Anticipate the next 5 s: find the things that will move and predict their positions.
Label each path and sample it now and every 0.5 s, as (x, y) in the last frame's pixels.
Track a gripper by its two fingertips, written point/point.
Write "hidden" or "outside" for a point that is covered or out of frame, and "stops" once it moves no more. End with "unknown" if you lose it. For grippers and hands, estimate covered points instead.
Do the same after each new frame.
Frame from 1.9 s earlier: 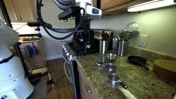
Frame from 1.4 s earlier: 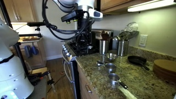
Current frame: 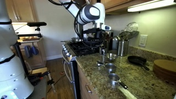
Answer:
small steel measuring cup: (101, 63) (101, 63) (101, 63) (101, 63) (101, 63) (101, 63) (101, 63) (102, 63) (104, 62) (108, 64) (112, 65)
gripper: (102, 54)/(94, 53) (104, 56)/(97, 54) (104, 58)/(97, 56) (103, 61)/(96, 58) (103, 63)/(96, 60) (103, 64)/(96, 61) (103, 65)/(97, 62) (102, 66)/(98, 63) (105, 63)/(101, 61) (109, 61)/(104, 59) (115, 65)/(109, 63)

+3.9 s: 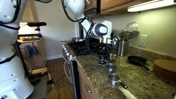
small steel measuring cup: (104, 62) (108, 63) (111, 65) (114, 67) (116, 72) (117, 76) (117, 76) stops
gripper: (105, 64)/(100, 62) (109, 61)/(104, 59) (114, 64)/(109, 62) (115, 70)/(110, 67) (115, 77)/(110, 73) (116, 79)/(111, 75) (118, 79)/(113, 75) (119, 79)/(113, 74) (120, 79)/(112, 73) (122, 79)/(112, 74) (122, 78)/(112, 72)

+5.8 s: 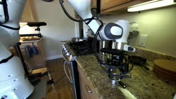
small steel measuring cup: (117, 77) (117, 77) (117, 77) (118, 76) (118, 76) (119, 76) (120, 77) (121, 78) (121, 77) (120, 77) (121, 75)
gripper: (121, 79)/(110, 73) (120, 80)/(109, 74) (120, 80)/(109, 75) (120, 80)/(109, 75) (121, 78)/(112, 75) (122, 80)/(110, 75) (124, 81)/(111, 76) (127, 81)/(114, 75) (125, 80)/(112, 75) (123, 82)/(111, 76) (122, 82)/(112, 77)

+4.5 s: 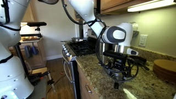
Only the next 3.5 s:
small steel measuring cup: (120, 77) (121, 75) (121, 74) (122, 70) (121, 61) (115, 59) (113, 61) (112, 64)
medium steel measuring cup: (117, 79) (118, 78) (118, 76) (119, 72) (118, 63) (113, 61) (111, 63) (110, 66)
gripper: (123, 82)/(111, 76) (122, 82)/(112, 77) (122, 83)/(112, 77) (125, 75)/(115, 71) (124, 66)/(114, 63) (118, 63)/(109, 60) (114, 65)/(106, 63) (113, 67)/(105, 64)

